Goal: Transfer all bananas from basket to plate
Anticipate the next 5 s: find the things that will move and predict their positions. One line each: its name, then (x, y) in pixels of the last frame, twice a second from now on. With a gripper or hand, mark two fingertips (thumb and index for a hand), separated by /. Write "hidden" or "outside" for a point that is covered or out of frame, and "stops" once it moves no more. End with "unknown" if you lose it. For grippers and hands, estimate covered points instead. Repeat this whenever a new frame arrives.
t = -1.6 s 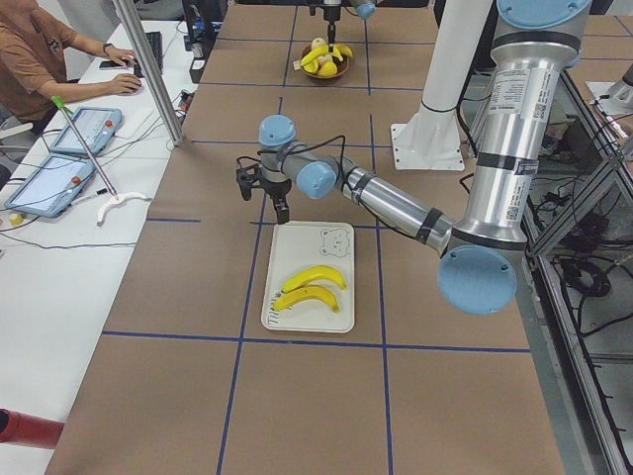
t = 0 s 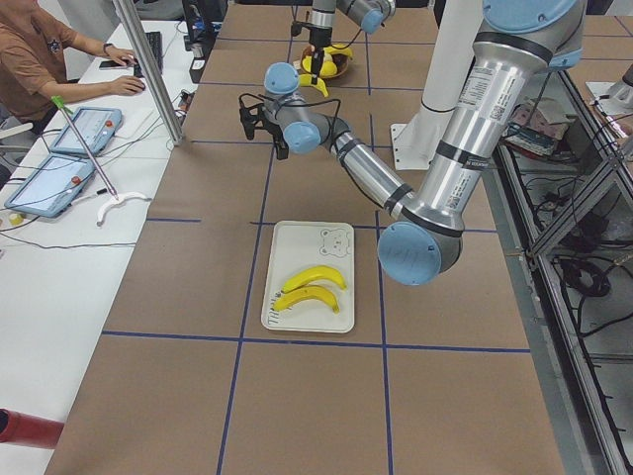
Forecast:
yellow banana: (310, 83) (312, 90) (314, 98) (315, 104) (315, 104) (315, 109) (314, 116) (303, 161) (299, 205) (299, 247) (300, 256)
hand on the right: (135, 79)/(144, 84) (135, 79)/(144, 84) (135, 79)/(144, 84) (135, 79)/(144, 84) (134, 79)/(144, 84) (134, 71)/(144, 74) (134, 65)/(143, 66) (134, 76)/(144, 79) stops
robot's left gripper: (280, 157)/(273, 133) (289, 127)/(281, 101) (302, 116)/(295, 92) (316, 117)/(309, 94) (318, 116)/(312, 98) (317, 112)/(314, 103) (314, 115)/(311, 105) (303, 156)/(300, 147) (298, 219)/(297, 210) (298, 250)/(297, 241) (294, 261)/(291, 242)
robot's right gripper: (315, 86)/(317, 83) (329, 103)/(330, 100) (331, 106)/(332, 103) (332, 106)/(332, 103) (332, 107)/(332, 104) (332, 106)/(333, 102) (334, 98)/(335, 92) (335, 79)/(336, 76) stops

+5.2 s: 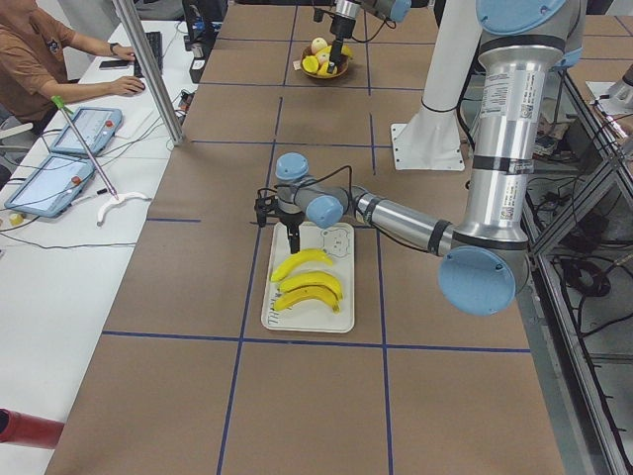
yellow banana: (336, 50) (336, 50) (336, 50) (336, 50) (336, 50) (336, 50) (336, 50) (327, 45) (314, 38) (306, 39) (311, 63)
robot's left gripper: (294, 254)/(291, 231) (294, 221)/(292, 198) (292, 206)/(290, 182) (291, 201)/(289, 177) (292, 201)/(290, 177) (293, 198)/(290, 174) (292, 197)/(290, 173) (292, 197)/(290, 173) (293, 194)/(290, 170) (292, 186)/(289, 162) (294, 163)/(291, 138)
robot's right gripper: (330, 75)/(331, 71) (332, 63)/(333, 57) (338, 48)/(336, 39) (343, 42)/(339, 31) (343, 50)/(340, 37) (342, 53)/(340, 40) (343, 55)/(340, 42) (343, 53)/(342, 48) (333, 34)/(332, 29) (312, 43)/(311, 40) (312, 70)/(312, 68)

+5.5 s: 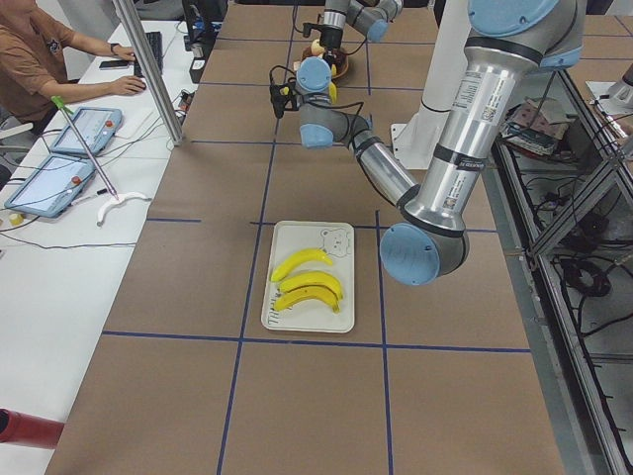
yellow banana: (315, 88) (319, 90) (322, 92) (327, 93) (331, 93) (331, 100) (322, 129) (312, 158) (304, 186) (304, 204) (304, 221)
robot's left gripper: (305, 127)/(299, 100) (305, 106)/(298, 78) (312, 102)/(306, 76) (319, 105)/(313, 80) (323, 104)/(319, 85) (325, 100)/(323, 91) (323, 101)/(321, 93) (306, 130)/(304, 122) (297, 195)/(295, 187) (296, 230)/(293, 223) (296, 241)/(293, 230)
robot's right gripper: (323, 87)/(322, 87) (335, 94)/(333, 95) (339, 94)/(337, 96) (342, 95)/(340, 97) (344, 97)/(342, 99) (346, 92)/(343, 95) (349, 84)/(344, 90) (353, 68)/(347, 76) stops

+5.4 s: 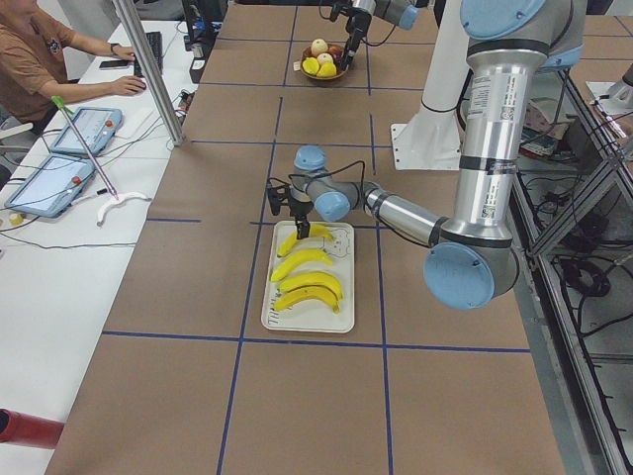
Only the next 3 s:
robot's left gripper: (299, 238)/(293, 217) (281, 235)/(281, 212) (256, 272)/(264, 246) (266, 331)/(273, 296) (286, 349)/(289, 311) stops
robot's right gripper: (347, 65)/(342, 71) (323, 61)/(321, 59) (297, 40)/(294, 30) (298, 14)/(295, 9) (308, 10)/(306, 4) (318, 3)/outside (320, 2)/outside

